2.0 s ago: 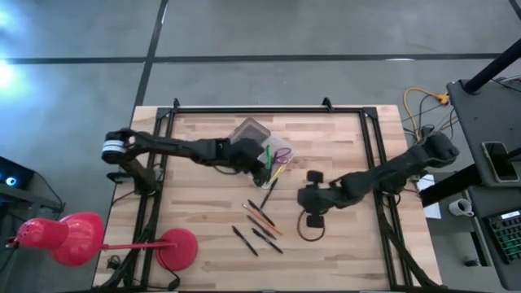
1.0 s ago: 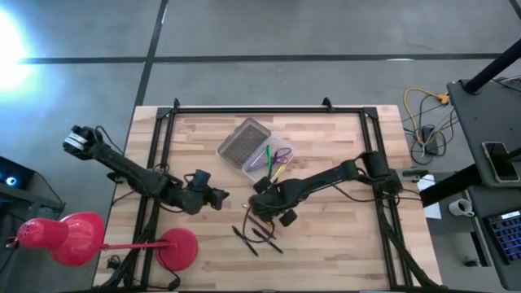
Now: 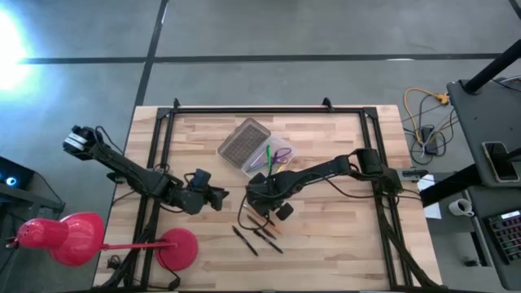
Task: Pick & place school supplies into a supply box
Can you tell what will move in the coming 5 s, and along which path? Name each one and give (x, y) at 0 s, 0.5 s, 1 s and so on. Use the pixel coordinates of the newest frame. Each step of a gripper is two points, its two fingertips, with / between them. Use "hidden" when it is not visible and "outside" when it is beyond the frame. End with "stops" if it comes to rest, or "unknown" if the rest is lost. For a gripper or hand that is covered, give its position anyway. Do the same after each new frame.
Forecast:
black pen: (245, 241) (245, 241) (245, 241) (245, 241) (245, 241) (245, 241) (245, 241) (245, 241) (246, 240) (242, 238) (234, 234)
robot's left gripper: (225, 190)/(229, 192) (225, 189)/(229, 191) (225, 189)/(229, 191) (225, 189)/(229, 191) (226, 189)/(230, 191) (227, 192)/(231, 195) (231, 217)/(231, 224) (237, 228)/(235, 236) (243, 238)/(240, 245) (241, 234)/(239, 240) (236, 236)/(235, 237)
robot's right gripper: (267, 203)/(263, 199) (275, 202)/(274, 200) (277, 200)/(277, 200) (274, 170)/(274, 170) (267, 166)/(266, 164) (268, 169)/(265, 163) (271, 198)/(271, 191) (277, 202)/(279, 196) (279, 200)/(281, 193) (275, 197)/(278, 191) (269, 201)/(271, 196)

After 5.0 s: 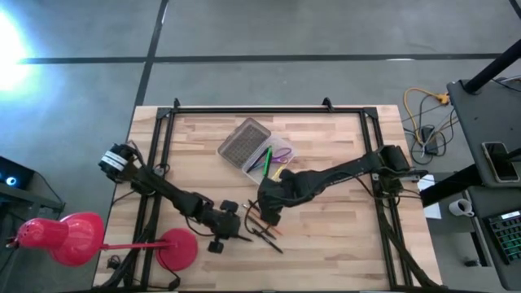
black pen: (234, 234) (243, 192) (263, 152) (261, 158) (260, 162) stops
robot's left gripper: (236, 236)/(235, 237) (243, 191)/(243, 192) (266, 149)/(266, 150) (263, 156)/(267, 158) (243, 172)/(246, 175) (236, 193)/(237, 196) (229, 204)/(229, 207) (221, 201)/(219, 206) stops
robot's right gripper: (269, 201)/(271, 196) (290, 187)/(291, 184) (307, 188)/(309, 186) (308, 187)/(310, 185) (280, 208)/(282, 206) (266, 221)/(270, 216) (262, 212)/(265, 209) (262, 212)/(266, 208) (259, 210)/(263, 206) (262, 217)/(266, 212) (266, 209)/(267, 209)

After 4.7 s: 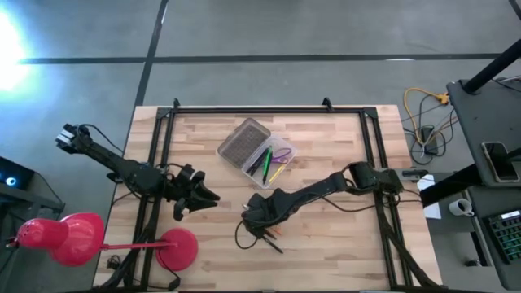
orange pencil: (262, 220) (262, 220) (262, 220) (262, 220) (262, 220) (262, 220) (262, 220) (262, 220) (262, 219) (263, 212) (262, 187)
robot's left gripper: (220, 199)/(218, 204) (220, 200)/(218, 204) (226, 206)/(225, 210) (231, 198)/(231, 202) (233, 192)/(233, 196) (239, 205)/(238, 210) (254, 208)/(253, 213) (259, 215)/(257, 219) (259, 213)/(257, 218) (258, 209)/(257, 210) (267, 194)/(267, 194)
robot's right gripper: (264, 215)/(267, 211) (267, 203)/(267, 203) (275, 166)/(275, 166) (274, 159)/(274, 158) (272, 162)/(271, 155) (289, 174)/(292, 165) (308, 189)/(311, 181) (312, 190)/(315, 182) (317, 192)/(320, 184) (319, 193)/(324, 185) (318, 188)/(323, 181)

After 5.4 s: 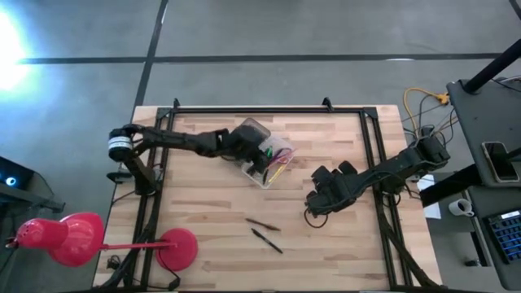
dark gray pen: (263, 224) (263, 224) (263, 224) (263, 224) hidden hidden (265, 160) stops
black pen: (267, 241) (267, 241) (267, 241) (267, 241) (267, 241) (267, 241) (267, 241) (267, 241) (267, 241) (267, 228) (266, 197)
robot's left gripper: (269, 158)/(269, 158) (267, 167)/(267, 167) (251, 204)/(251, 204) (234, 218)/(234, 218) (230, 227)/(230, 227) (234, 227)/(234, 227) (244, 234)/(244, 234) (255, 239)/(255, 239) (266, 245)/(265, 252) (268, 235)/(266, 242) (266, 232)/(266, 233)
robot's right gripper: (322, 181)/(328, 176) (318, 185)/(323, 180) (282, 223)/(284, 215) (265, 232)/(267, 221) (267, 219)/(267, 218) (269, 183)/(269, 183) (276, 159)/(276, 157) (278, 157)/(277, 148) (289, 158)/(291, 145) (293, 163)/(295, 148) (297, 154)/(300, 141)

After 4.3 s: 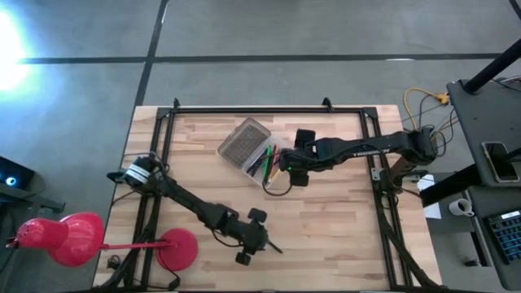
black pen: (267, 241) (266, 210) (266, 178) (266, 153) (269, 155) (272, 156) (274, 156) (274, 157) (276, 157) hidden hidden
plastic supply box with gray lid: (257, 153) (257, 153) (257, 153) (257, 153) (257, 153) (257, 153) (257, 153) (260, 153) (266, 152) (271, 158) (276, 160)
robot's left gripper: (268, 240)/(265, 248) (267, 235)/(266, 236) (270, 197)/(270, 197) (264, 154)/(267, 156) (242, 152)/(247, 156) (213, 133)/(217, 133) (222, 132)/(222, 132) (229, 135)/(229, 135) (250, 132)/(250, 132) (267, 155)/(268, 155) (276, 164)/(277, 164)
robot's right gripper: (292, 162)/(295, 148) (295, 160)/(296, 146) (302, 148)/(305, 134) (307, 146)/(312, 133) (311, 152)/(317, 140) (301, 178)/(305, 176) (293, 180)/(293, 180) (289, 174)/(289, 174) (289, 171)/(289, 171) (296, 174)/(297, 174) (300, 176)/(301, 175)

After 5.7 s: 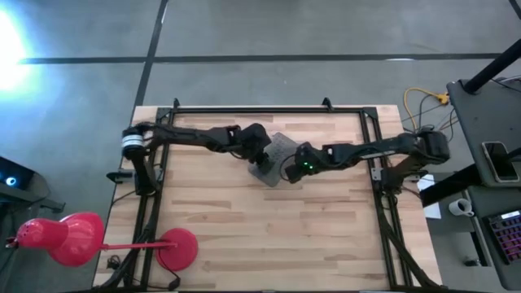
robot's left gripper: (270, 162)/(271, 162) (258, 145)/(258, 146) (229, 166)/(229, 167) (208, 173)/(208, 173) (205, 174)/(205, 175) (213, 181)/(213, 182) (215, 186)/(215, 187) stops
robot's right gripper: (294, 169)/(294, 169) (316, 144)/(316, 144) (329, 162)/(329, 162) (333, 172)/(333, 172) (333, 170)/(333, 170) (328, 171)/(328, 170) stops

